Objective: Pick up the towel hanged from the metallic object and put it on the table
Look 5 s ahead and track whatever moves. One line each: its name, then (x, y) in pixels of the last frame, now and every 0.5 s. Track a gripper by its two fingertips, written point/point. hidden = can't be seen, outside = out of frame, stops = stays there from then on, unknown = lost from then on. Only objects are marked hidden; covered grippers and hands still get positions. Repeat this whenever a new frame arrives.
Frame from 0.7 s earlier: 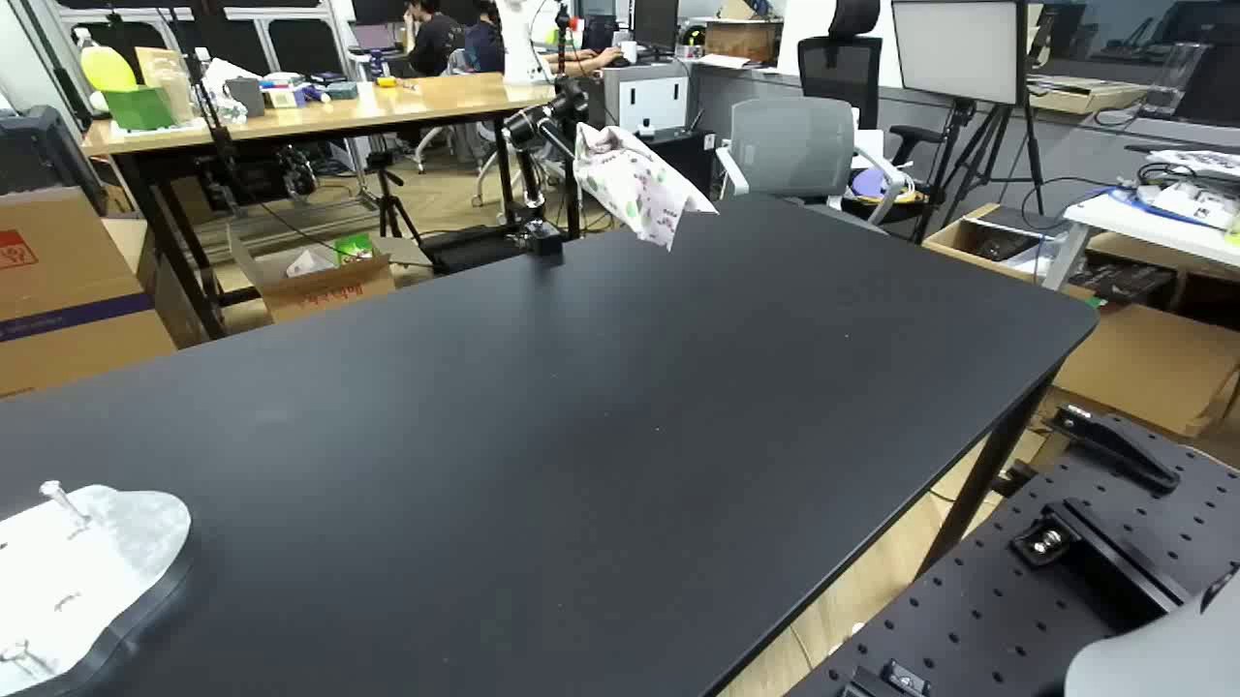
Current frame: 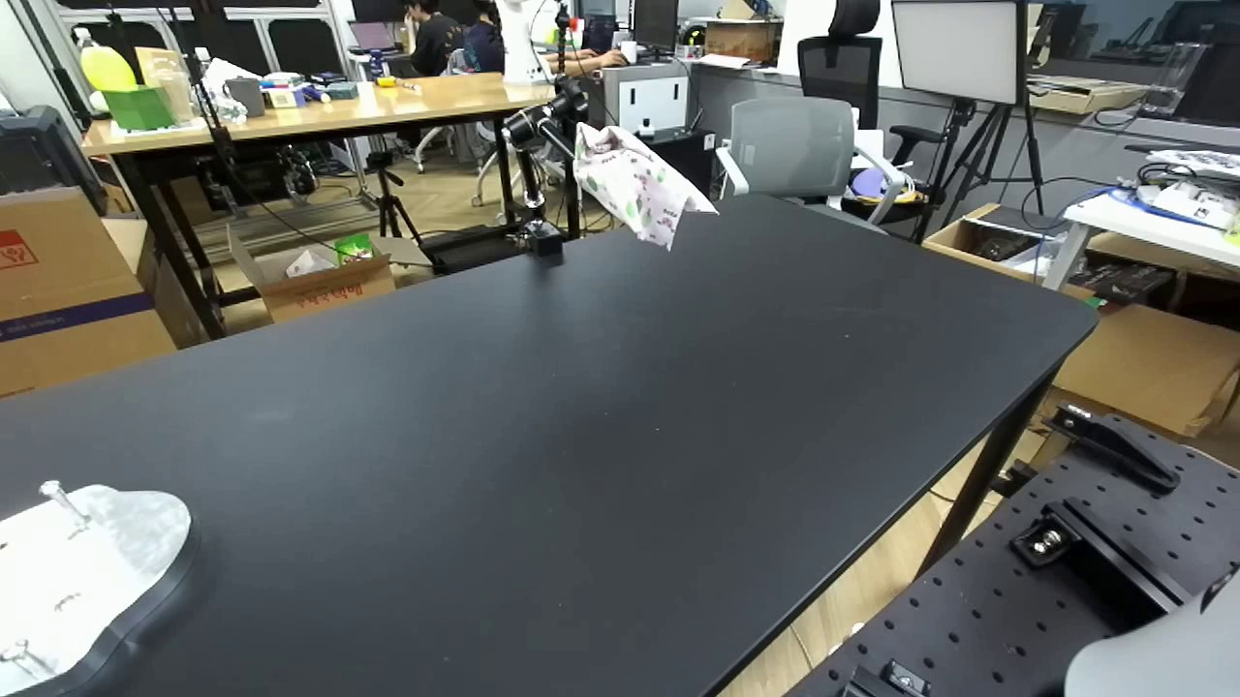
black robot gripper: outside outside outside outside outside (642, 90)/(695, 46) (628, 117)/(671, 71) (614, 142)/(648, 96) (609, 145)/(632, 115) (604, 148)/(616, 133) (612, 153)/(619, 144)

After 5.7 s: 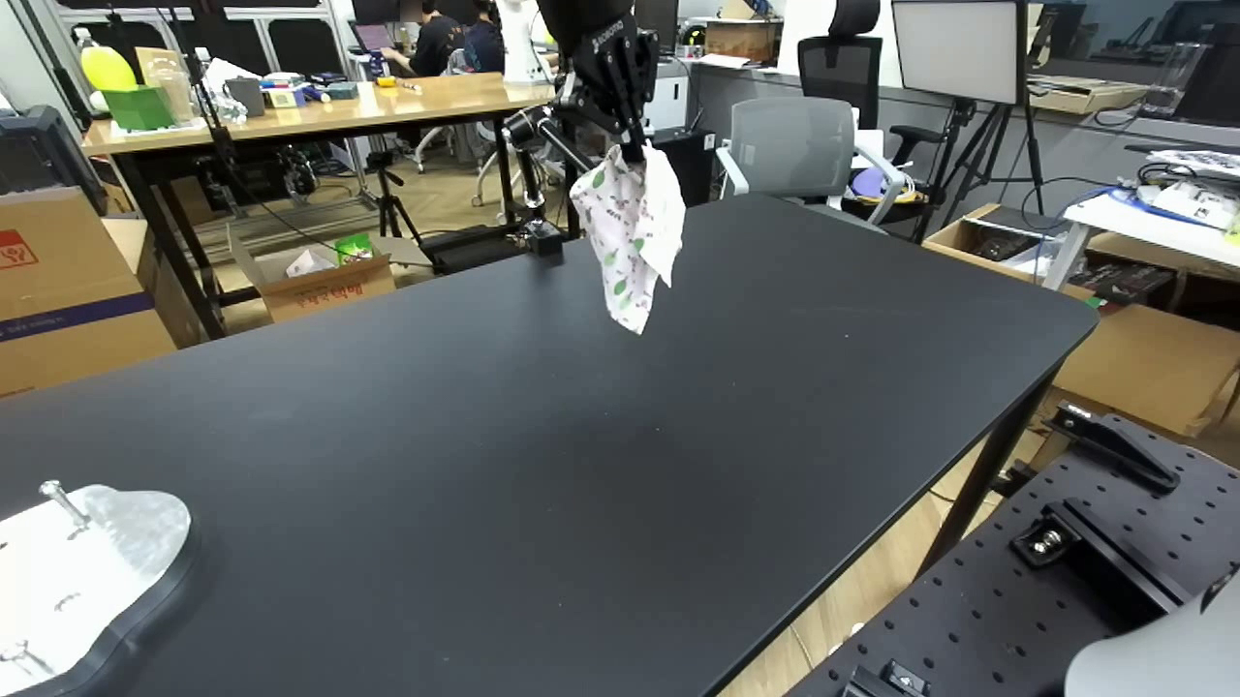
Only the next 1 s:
white patterned towel: (630, 228) (635, 267) (597, 327)
black robot gripper: (632, 163)/(639, 155) (631, 204)/(639, 196) (593, 242)/(606, 230)

